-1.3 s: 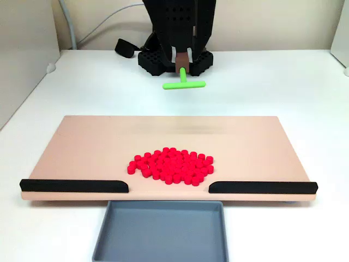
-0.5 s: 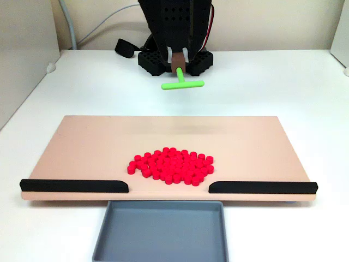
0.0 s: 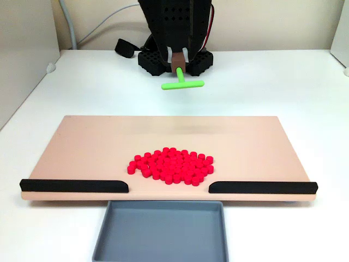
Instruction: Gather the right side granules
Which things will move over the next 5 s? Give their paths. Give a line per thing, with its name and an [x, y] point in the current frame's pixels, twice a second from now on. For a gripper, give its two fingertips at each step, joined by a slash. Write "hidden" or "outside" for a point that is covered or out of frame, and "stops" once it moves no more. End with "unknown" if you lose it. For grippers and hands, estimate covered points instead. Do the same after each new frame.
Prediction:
green T-shaped pusher with brown handle: [181, 73] [181, 71] [182, 69] [183, 67] [163, 68] [144, 68] [125, 83] [107, 101] [89, 120] [84, 140] [92, 148]
gripper: [168, 58]/[177, 58] [168, 58]/[177, 58] [168, 58]/[177, 58] [166, 54]/[174, 53] [143, 56]/[151, 55] [122, 59]/[129, 57] [107, 74]/[111, 71] [70, 91]/[75, 87] [63, 114]/[69, 109] [58, 135]/[63, 130] [66, 144]/[71, 139]

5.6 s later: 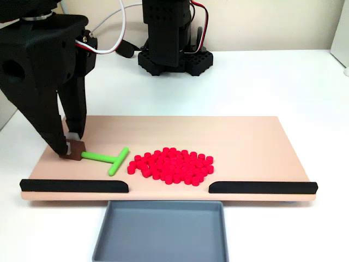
green T-shaped pusher with brown handle: [93, 156] [98, 157] [103, 158] [109, 159] [112, 159] [116, 160] [117, 156] [111, 134] [115, 113] [153, 100] [175, 99]
gripper: [66, 153]/[71, 147] [72, 155]/[76, 149] [77, 156]/[81, 150] [83, 157]/[88, 152] [87, 158]/[91, 152] [89, 158]/[93, 153] [91, 159]/[95, 153] [58, 136]/[63, 131] [90, 100]/[98, 97] [137, 84]/[146, 82] [167, 81]/[175, 81]

